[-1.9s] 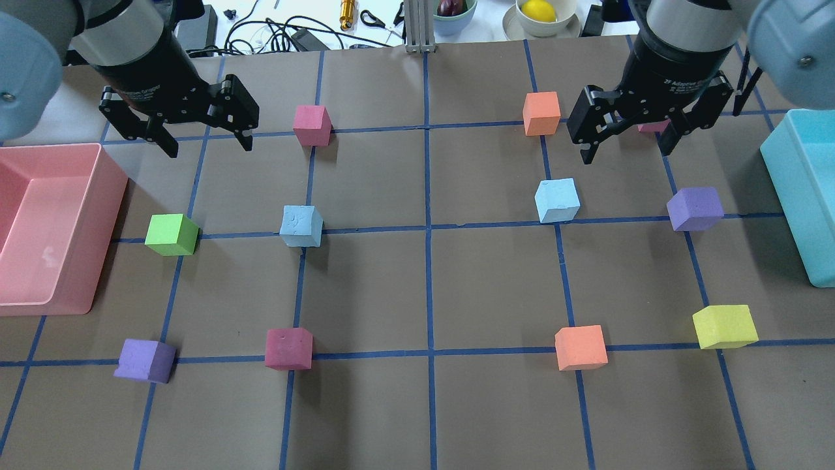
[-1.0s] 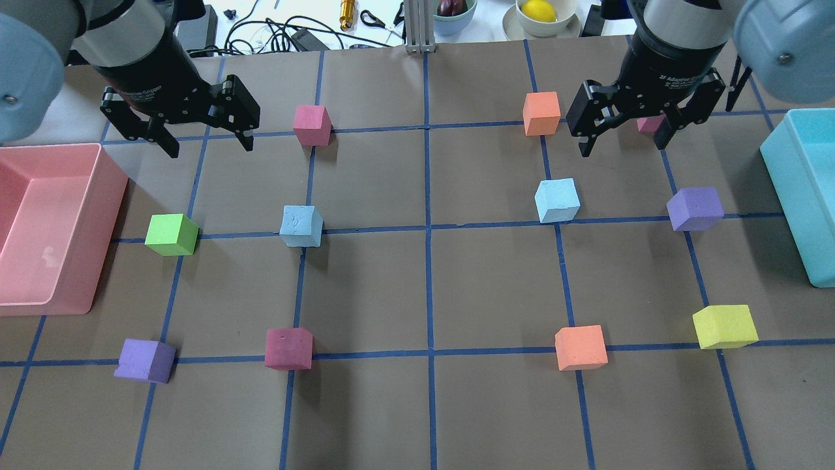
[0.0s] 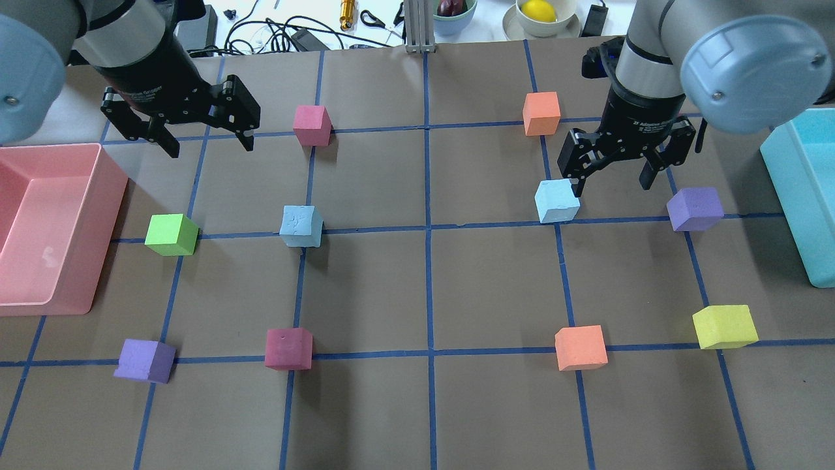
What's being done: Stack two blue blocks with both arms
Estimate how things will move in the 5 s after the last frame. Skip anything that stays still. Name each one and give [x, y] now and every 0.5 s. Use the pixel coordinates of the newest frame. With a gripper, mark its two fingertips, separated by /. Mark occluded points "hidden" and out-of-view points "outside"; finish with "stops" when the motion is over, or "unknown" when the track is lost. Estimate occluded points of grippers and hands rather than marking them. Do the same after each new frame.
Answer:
light blue block: [557, 200] [557, 200] [557, 200] [558, 200] [562, 201] [542, 196] [479, 223] [440, 258] [433, 275] [430, 283] [426, 279]
robot's left gripper: [181, 152]/[249, 145] [181, 152]/[249, 146] [181, 153]/[249, 146] [181, 151]/[248, 145] [181, 151]/[248, 144] [180, 148]/[247, 141] [177, 149]/[245, 143] [202, 154]/[263, 150] [223, 165]/[279, 162] [242, 176]/[293, 174] [264, 201]/[310, 199]
robot's right gripper: [578, 191]/[641, 184] [562, 174]/[618, 167] [547, 186]/[595, 181] [541, 200]/[587, 196] [547, 206]/[579, 202] [535, 197]/[564, 197] [464, 225]/[495, 226] [423, 262]/[454, 263] [420, 280]/[450, 282] [418, 287]/[447, 289] [413, 284]/[446, 285]

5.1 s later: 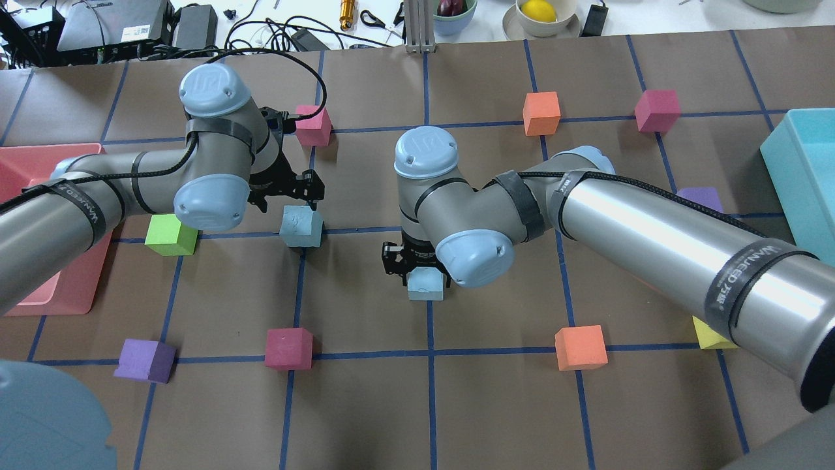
light blue block: [301, 226] [301, 226] [304, 222] [339, 214] [391, 234] [417, 257] [424, 266] stops
robot's left gripper: [267, 207]/[313, 205] [275, 223]/[319, 221] [287, 221]/[315, 220] [318, 206]/[344, 204] [381, 231]/[406, 227] [407, 255]/[433, 251] [410, 262]/[435, 259] [411, 268]/[437, 264] [398, 251]/[449, 243] [315, 188]/[373, 178] [188, 156]/[256, 148]
robot's right gripper: [410, 282]/[448, 283] [403, 269]/[451, 272] [417, 228]/[470, 236] [454, 197]/[511, 206] [508, 185]/[569, 188] [559, 177]/[621, 176] [605, 164]/[674, 161] [636, 185]/[714, 179] [621, 190]/[699, 181] [616, 192]/[692, 181] [605, 191]/[680, 181]

